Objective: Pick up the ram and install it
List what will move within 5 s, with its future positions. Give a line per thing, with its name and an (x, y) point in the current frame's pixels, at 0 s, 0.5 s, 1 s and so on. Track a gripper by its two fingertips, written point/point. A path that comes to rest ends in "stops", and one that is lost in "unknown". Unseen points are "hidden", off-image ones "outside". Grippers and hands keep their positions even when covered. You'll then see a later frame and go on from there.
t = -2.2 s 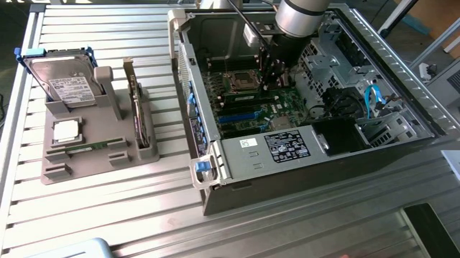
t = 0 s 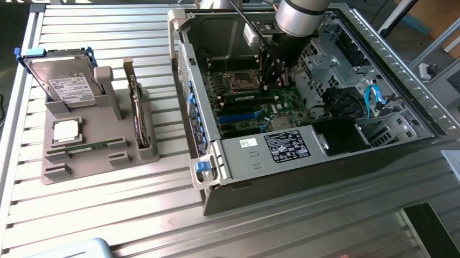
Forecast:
black robot gripper: (261, 95)/(260, 92) (261, 95)/(260, 92) (261, 96)/(260, 93) (261, 97)/(260, 94) (260, 97)/(259, 95) (260, 98)/(259, 95) (260, 98)/(259, 95) (261, 100)/(258, 92) (262, 100)/(258, 90) (263, 98)/(259, 88) (266, 91)/(261, 82)

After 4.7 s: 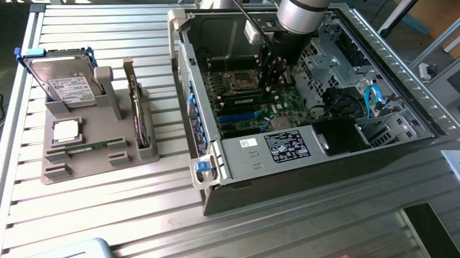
black robot gripper: (264, 96)/(259, 86) (267, 88)/(263, 79) (270, 83)/(265, 74) (271, 80)/(266, 71) (272, 78)/(267, 69) (273, 76)/(267, 66) (275, 73)/(269, 63) (276, 68)/(271, 59) stops

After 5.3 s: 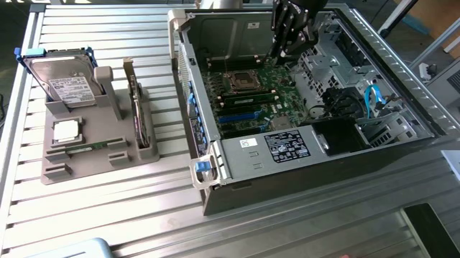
black robot gripper: (277, 64)/(272, 55) (277, 64)/(272, 55) (277, 63)/(273, 56) (276, 61)/(275, 58) (276, 60)/(275, 59) (278, 60)/(277, 58) (282, 59)/(280, 58) (284, 59)/(283, 58) stops

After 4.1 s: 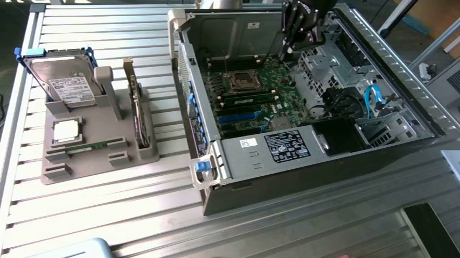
black robot gripper: (285, 59)/(283, 58) (285, 59)/(284, 58) (286, 59)/(284, 58) (286, 59)/(285, 58) (287, 59)/(285, 58) (286, 62)/(285, 60) (286, 64)/(284, 63) (285, 67)/(283, 66) (284, 69)/(282, 68) stops

